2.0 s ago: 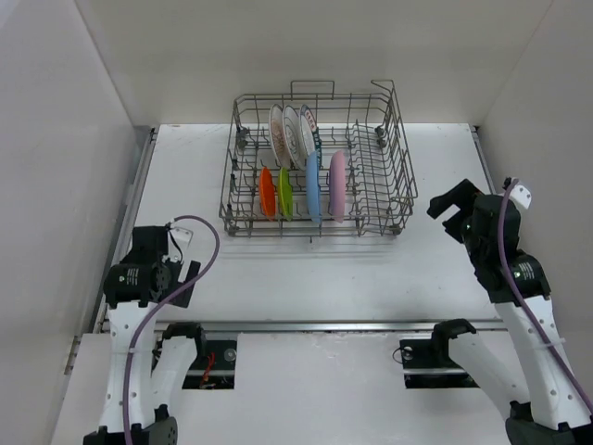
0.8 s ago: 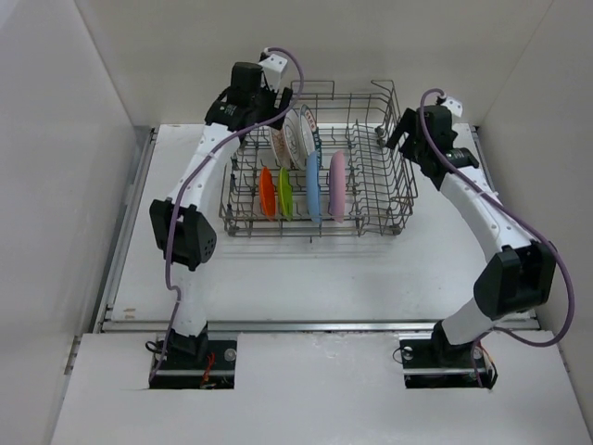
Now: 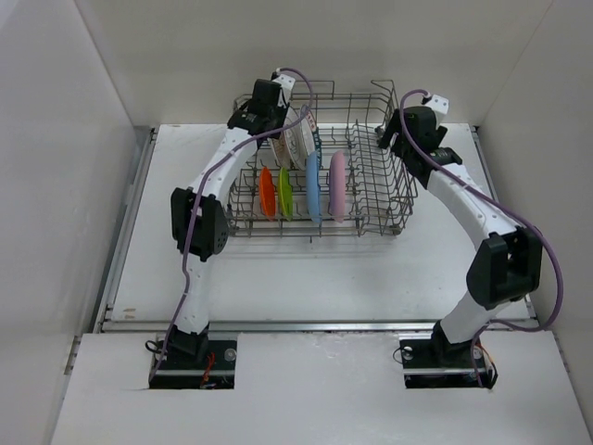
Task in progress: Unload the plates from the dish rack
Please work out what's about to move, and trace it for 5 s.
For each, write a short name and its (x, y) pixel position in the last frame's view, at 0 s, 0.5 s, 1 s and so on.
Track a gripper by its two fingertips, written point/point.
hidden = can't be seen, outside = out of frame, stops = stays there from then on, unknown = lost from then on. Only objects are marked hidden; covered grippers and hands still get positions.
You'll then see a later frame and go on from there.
white plate with orange sunburst: (279, 137) (273, 128) (265, 113) (226, 146) (196, 178) (199, 182) (197, 185) (197, 193) stops
pink plate: (337, 186) (337, 186) (337, 186) (337, 186) (337, 186) (336, 186) (350, 158) (375, 124) (311, 181) (295, 260) (304, 279)
robot's left gripper: (265, 126)/(273, 128) (262, 111)/(264, 112) (248, 93)/(251, 94) (164, 88)/(167, 88) (174, 165)/(177, 165) (175, 173)/(177, 172) (175, 179)/(177, 178) (166, 196)/(175, 193) (157, 204)/(180, 197) (148, 176)/(177, 170) (153, 175)/(185, 172)
robot's right gripper: (389, 138)/(417, 149) (391, 138)/(419, 148) (384, 135)/(413, 143) (350, 141)/(379, 141) (332, 165)/(349, 162) (331, 171)/(337, 171) (337, 168)/(343, 167) (347, 126)/(347, 126) (290, 203)/(290, 203) (274, 289)/(274, 289) (282, 303)/(283, 303)

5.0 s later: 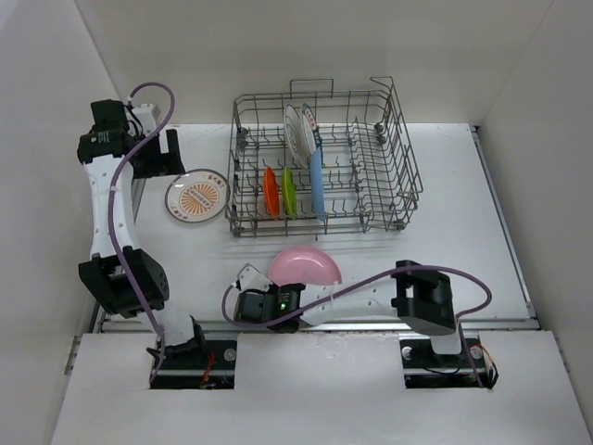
white plate with thin dark rings: (296, 136) (296, 136) (296, 136) (296, 136) (300, 136) (300, 136) (296, 136) (296, 136) (296, 132) (291, 119) (283, 106)
robot's left gripper: (153, 174)/(185, 172) (185, 164)/(217, 170) (257, 120)/(286, 135) (259, 112)/(287, 124) (267, 113)/(294, 121) (266, 115)/(295, 121) (264, 113)/(294, 120) (274, 126)/(295, 130) (284, 138)/(292, 138) (279, 120)/(283, 121) (271, 100)/(274, 101)
robot's right gripper: (282, 304)/(283, 302) (259, 295)/(284, 272) (356, 143)/(390, 151) (393, 137)/(421, 146) (398, 134)/(418, 140) (395, 133)/(414, 139) stops

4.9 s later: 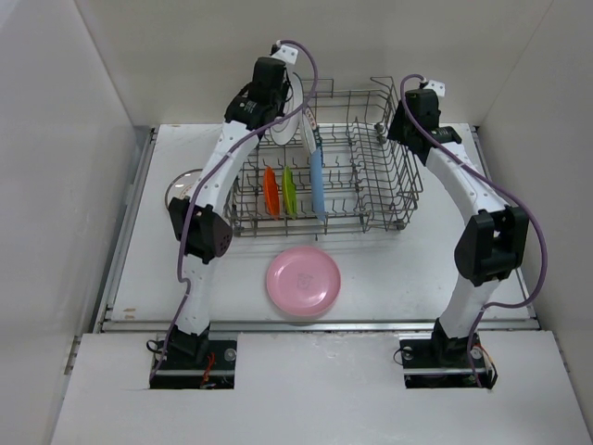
white plate with thin dark rings: (286, 108) (266, 92) (226, 134) (189, 182) (200, 183) (195, 191) (196, 195) stops
blue plate: (317, 184) (317, 184) (317, 184) (317, 184) (317, 184) (320, 182) (321, 180) (326, 163) (330, 146) hidden (304, 275)
robot's left gripper: (272, 101)/(274, 101) (255, 89)/(258, 90) (171, 77)/(174, 77) (168, 183)/(171, 182) (179, 181)/(181, 180) (169, 193)/(177, 188) (159, 208)/(181, 199) (163, 208)/(187, 201) (154, 189)/(180, 182) (146, 183)/(176, 179) (149, 202)/(181, 199)
robot's right gripper: (395, 132)/(413, 137) (394, 135)/(413, 140) (369, 123)/(397, 126) (326, 148)/(349, 143) (312, 174)/(330, 169) (312, 179)/(324, 176) (311, 178)/(315, 177) (316, 177)/(320, 176) (336, 137)/(340, 135) (290, 261)/(294, 257) (290, 290)/(294, 286)

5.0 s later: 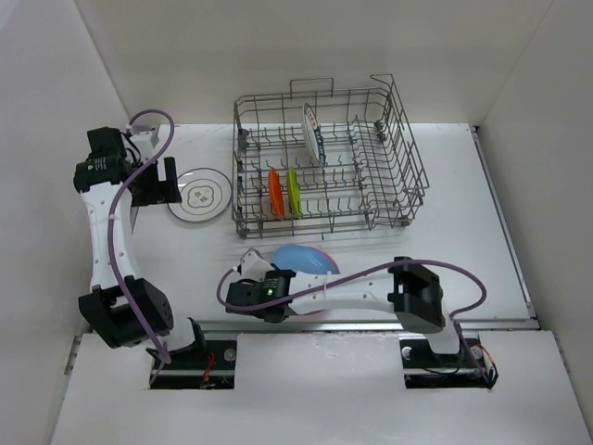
white plate with teal lettered rim: (314, 134) (314, 134) (314, 134) (314, 135) (313, 136) (312, 137) (306, 132) (301, 121) (238, 95) (196, 146) (194, 185)
small lime green plate: (294, 192) (294, 192) (294, 192) (293, 192) (290, 193) (285, 192) (278, 191) (277, 190) (280, 186) stops
small orange plate: (276, 193) (276, 193) (276, 193) (276, 193) (272, 193) (266, 191) (259, 190) (258, 188) (262, 185) stops
grey wire dish rack: (324, 161) (324, 161) (324, 161) (324, 162) (322, 163) (317, 164) (312, 164) (310, 164) (313, 160) stops
robot's left gripper: (148, 202)/(181, 199) (153, 200)/(184, 197) (206, 175)/(233, 183) (216, 156)/(243, 165) (262, 118)/(291, 130) (278, 117)/(308, 127) (297, 122)/(300, 123) (288, 110)/(291, 111) (243, 70)/(246, 70) (149, 151)/(152, 150) (174, 179)/(176, 178)
robot's right gripper: (290, 293)/(296, 286) (267, 283)/(293, 263) (361, 117)/(392, 124) (397, 133)/(413, 137) (401, 137)/(402, 138) (397, 142)/(399, 142) (394, 144)/(395, 144) (395, 145)/(395, 145) (398, 136)/(398, 136) (382, 112)/(410, 113) (305, 134)/(327, 127)

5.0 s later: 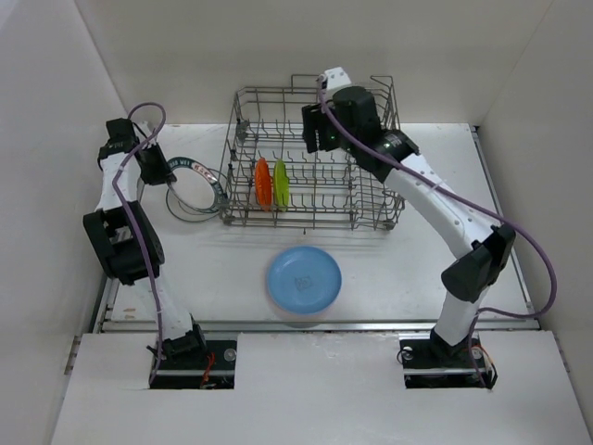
small lime green plate: (281, 184) (281, 184) (281, 184) (282, 181) (281, 176) (275, 144) hidden (232, 262) (228, 276) (227, 266) (230, 269)
robot's left gripper: (174, 179)/(176, 178) (169, 197)/(186, 190) (170, 211)/(195, 204) (158, 190)/(186, 184) (155, 192)/(184, 186) (152, 194)/(182, 188) (119, 195)/(151, 183) (113, 192)/(147, 180) (118, 179)/(152, 167) (211, 141)/(242, 146) (248, 157)/(276, 171)
robot's right gripper: (305, 134)/(327, 127) (278, 174)/(294, 168) (269, 180)/(283, 177) (274, 181)/(274, 181) (279, 176)/(279, 176) (276, 146)/(276, 146) (221, 250)/(221, 250) (232, 281)/(232, 281) (218, 292)/(227, 271) (325, 125)/(354, 121) (389, 136)/(416, 141)

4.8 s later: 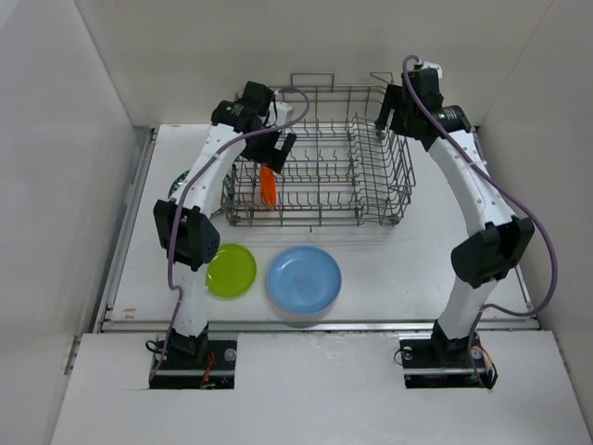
small orange plate: (268, 184) (268, 184) (268, 182) (267, 164) (259, 146) (232, 206) (221, 251) (226, 257) (229, 266) stops
robot's left gripper: (252, 158)/(279, 171) (250, 166)/(268, 176) (261, 176)/(268, 179) (258, 150)/(263, 152) (254, 142)/(256, 143) (197, 170)/(200, 171) (210, 244)/(211, 245) (211, 237)/(213, 239) (210, 239)/(220, 252) (133, 179)/(168, 184) (72, 202)/(110, 186)
robot's right gripper: (384, 122)/(412, 129) (390, 138)/(411, 142) (390, 136)/(408, 139) (391, 135)/(407, 138) (391, 135)/(407, 138) (390, 135)/(406, 138) (390, 135)/(406, 138) (390, 135)/(406, 138) (391, 135)/(407, 138) (407, 131)/(435, 138) (477, 121)/(508, 141)

